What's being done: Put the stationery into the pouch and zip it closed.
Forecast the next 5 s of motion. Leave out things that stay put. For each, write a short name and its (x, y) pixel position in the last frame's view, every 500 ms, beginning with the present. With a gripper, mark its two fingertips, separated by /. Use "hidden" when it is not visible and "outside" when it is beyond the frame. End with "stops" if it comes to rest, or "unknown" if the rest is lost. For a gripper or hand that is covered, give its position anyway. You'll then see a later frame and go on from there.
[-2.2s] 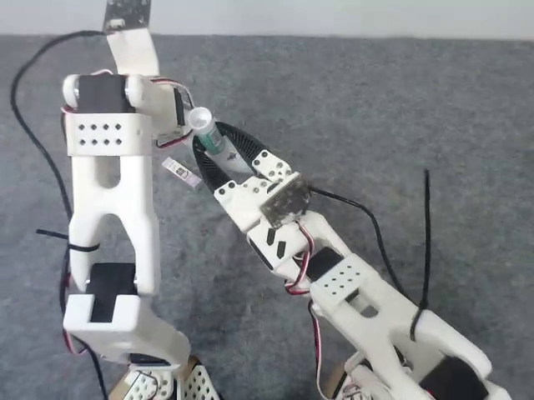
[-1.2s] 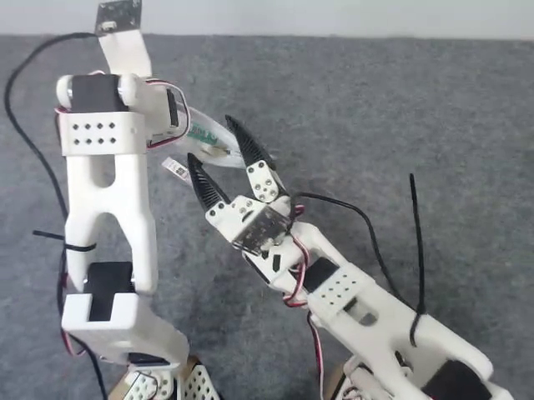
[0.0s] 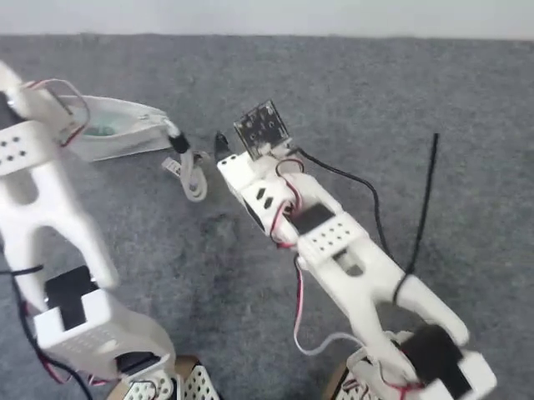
white mesh zipper pouch: (107, 128) (80, 137) (74, 139) (68, 142) stops
green and white glue stick: (93, 131) (58, 139) (52, 141) (45, 144) stops
eraser in white sleeve: (182, 173) (182, 173) (182, 173) (181, 173) (180, 173) (179, 173) hidden hidden (256, 225) stops
left gripper: (57, 131)/(62, 133) (25, 139)/(30, 142) (18, 142)/(23, 144) (11, 144)/(16, 147) stops
right gripper: (219, 132)/(255, 117) (202, 157)/(229, 138) (189, 167)/(212, 148) (176, 178)/(195, 158) (174, 180)/(188, 164) (185, 188)/(196, 174) (216, 206)/(226, 193) (242, 224)/(251, 210) (251, 232)/(261, 217) (248, 234)/(263, 216) (248, 236)/(264, 219)

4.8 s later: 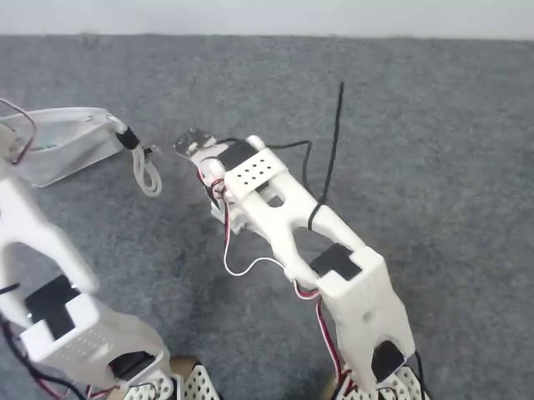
white mesh zipper pouch: (67, 144) (67, 144) (85, 135) (122, 129) (182, 129) (193, 130) (193, 132) stops
green and white glue stick: (43, 146) (43, 146) (65, 138) (105, 129) (164, 122) (175, 121) (173, 122) (170, 123) stops
eraser in white sleeve: (255, 227) (257, 229) hidden hidden (244, 143) (235, 137) (215, 135) (194, 133) (191, 136) (197, 140) (193, 143)
left gripper: (10, 147)/(15, 149) (10, 147)/(15, 149) (33, 139)/(38, 142) (74, 130)/(79, 133) (133, 123)/(138, 126) (145, 122)/(150, 125) (144, 123)/(149, 126) stops
right gripper: (247, 235)/(264, 217) (250, 237)/(264, 221) (253, 219)/(265, 205) (249, 192)/(262, 180) (235, 160)/(254, 148) (221, 141)/(243, 131) (200, 137)/(220, 125) (180, 132)/(197, 119) (177, 135)/(191, 122) (182, 136)/(207, 111) (214, 125)/(244, 103)

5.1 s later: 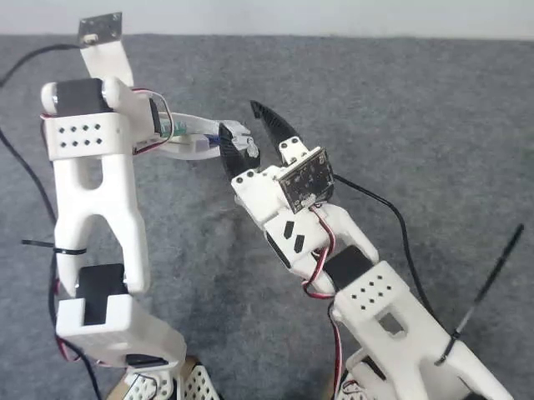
right gripper: (220, 123)/(251, 101) (238, 163)/(265, 143) (241, 170)/(266, 152) (239, 155)/(263, 139) (237, 157)/(252, 145) (238, 162)/(254, 150) (240, 164)/(258, 150) (242, 166)/(261, 150) (242, 165)/(259, 151) (240, 166)/(251, 159) (231, 184)/(245, 176)

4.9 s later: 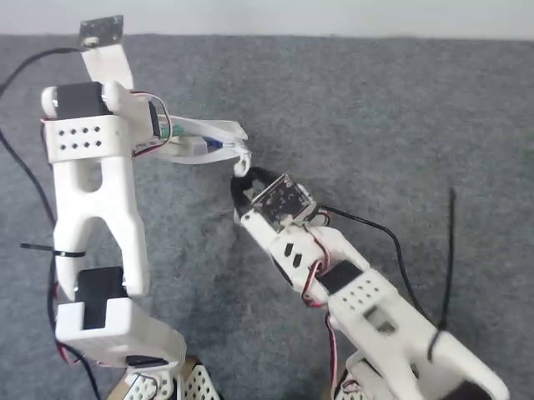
white mesh zipper pouch: (189, 139) (195, 140) (219, 146) (257, 167) (275, 177) (292, 187) (308, 198) (321, 208) (317, 216) (314, 224) (311, 229)
green and white glue stick: (172, 131) hidden hidden (263, 159) (300, 172) (309, 182) (310, 191) (311, 198) (312, 200) (313, 202) (308, 206)
wooden pencil: (178, 142) (192, 142) hidden hidden (277, 168) (282, 177) (289, 189) (293, 200) (287, 208) (281, 216) (281, 219)
blue pen: (209, 143) hidden hidden hidden (290, 177) (294, 184) (299, 193) (303, 202) (301, 208) (298, 214) (296, 217)
left gripper: (144, 129)/(149, 132) (164, 129)/(169, 132) (215, 165)/(222, 168) (230, 189)/(243, 195) (195, 176)/(229, 186) (205, 192)/(244, 213) (227, 216)/(265, 250) (246, 235)/(284, 280) (251, 238)/(289, 285) (256, 240)/(294, 290) (267, 240)/(300, 290)
right gripper: (234, 176)/(249, 168) (220, 218)/(229, 211) (208, 245)/(217, 238) (210, 247)/(219, 239) (233, 224)/(241, 215) (261, 228)/(271, 219) (291, 239)/(303, 230) (314, 251)/(328, 241) (309, 263)/(321, 253) (303, 276)/(315, 265) (296, 280)/(310, 268)

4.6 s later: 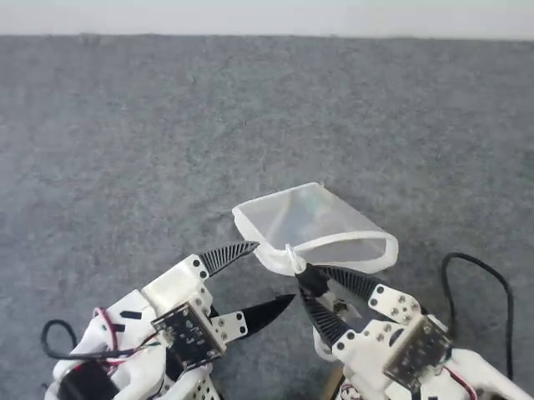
white mesh zipper pouch: (311, 227) (311, 229) (310, 226) (310, 213) stops
wooden pencil: (280, 218) (281, 220) (291, 218) (321, 207) stops
left gripper: (259, 243)/(296, 294) (268, 240)/(300, 290) (277, 236)/(299, 278) (280, 232)/(286, 252) stops
right gripper: (299, 277)/(312, 266) (296, 280)/(309, 269) (294, 283)/(307, 272) (306, 269)/(319, 259) (337, 240)/(348, 233) (366, 226)/(374, 224) (327, 269)/(343, 253) (296, 278)/(312, 258) (298, 260)/(315, 244) (297, 256)/(317, 238) (293, 257)/(317, 235)

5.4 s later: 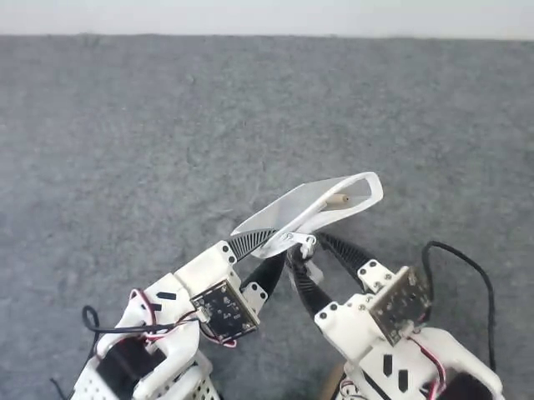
white mesh zipper pouch: (308, 211) (308, 211) (308, 211) (309, 208) (309, 207) (310, 206) (310, 204) (303, 201) (264, 183) (207, 156) (235, 175)
left gripper: (277, 231)/(286, 248) (277, 231)/(286, 248) (279, 231)/(287, 248) (283, 230)/(289, 248) (280, 228)/(286, 245) (276, 225)/(282, 241) (271, 221)/(278, 237) (262, 216)/(269, 231) (233, 196)/(243, 208) (195, 166)/(210, 172) (228, 176)/(242, 185)
right gripper: (290, 252)/(317, 233) (300, 249)/(310, 242) (321, 237)/(330, 230) (351, 210)/(361, 204) (371, 193)/(382, 189) (389, 179)/(401, 176) (406, 165)/(420, 163) (402, 172)/(428, 167) (380, 195)/(434, 184) (357, 212)/(431, 196) (357, 212)/(431, 196)

